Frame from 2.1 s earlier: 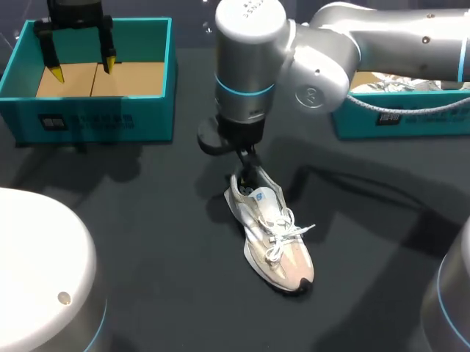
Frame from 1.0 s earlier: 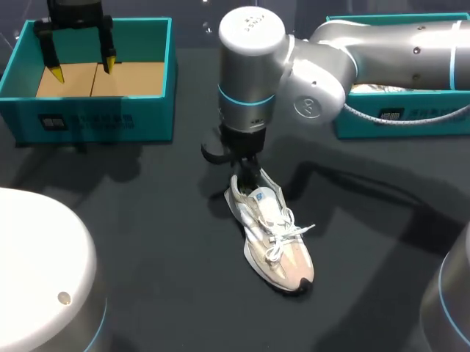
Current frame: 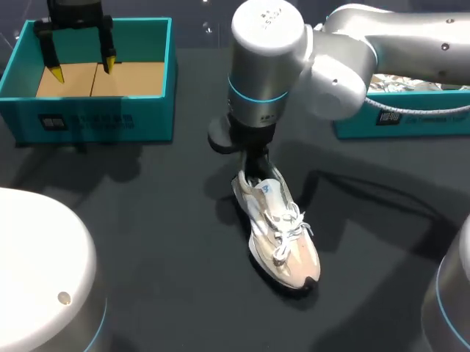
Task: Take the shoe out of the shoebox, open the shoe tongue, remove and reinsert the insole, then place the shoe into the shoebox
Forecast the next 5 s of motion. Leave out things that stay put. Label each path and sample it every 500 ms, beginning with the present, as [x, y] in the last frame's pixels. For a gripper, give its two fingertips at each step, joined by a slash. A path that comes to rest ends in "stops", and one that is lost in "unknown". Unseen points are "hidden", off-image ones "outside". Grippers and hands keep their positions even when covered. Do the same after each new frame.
white and pink sneaker: [277, 225] [286, 207] [312, 164] [351, 110] [394, 82] [438, 59] [462, 37] [467, 29] [467, 22] [458, 17] [442, 15]
robot's right gripper: [249, 167]/[247, 161] [266, 132]/[265, 125] [283, 106]/[282, 99] [334, 46]/[332, 40] [360, 34]/[358, 28] [425, 3]/outside outside outside outside outside outside

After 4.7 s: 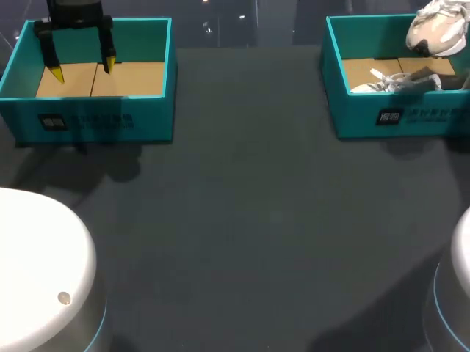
white and pink sneaker: [452, 15] [436, 15] [424, 16] [417, 18] [414, 24] [407, 31] [405, 33] [401, 37] [399, 47] [398, 53] [398, 57]
robot's right gripper: outside outside outside outside outside [468, 19]/outside [463, 24]/outside [455, 32]/[462, 30] [447, 43]/[454, 42] [444, 52]/[451, 50] [441, 60]/[447, 59]

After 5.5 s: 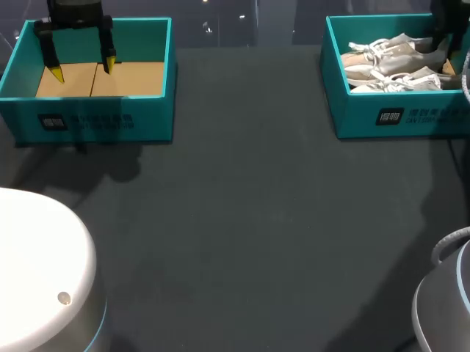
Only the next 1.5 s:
robot's left gripper: [104, 75]/[63, 83] [104, 75]/[63, 83] [106, 68]/[66, 79] [74, 45]/[46, 61]
robot's right gripper: [438, 62]/[447, 61] [434, 50]/[450, 48] [424, 34]/[457, 29] [420, 32]/[455, 28]

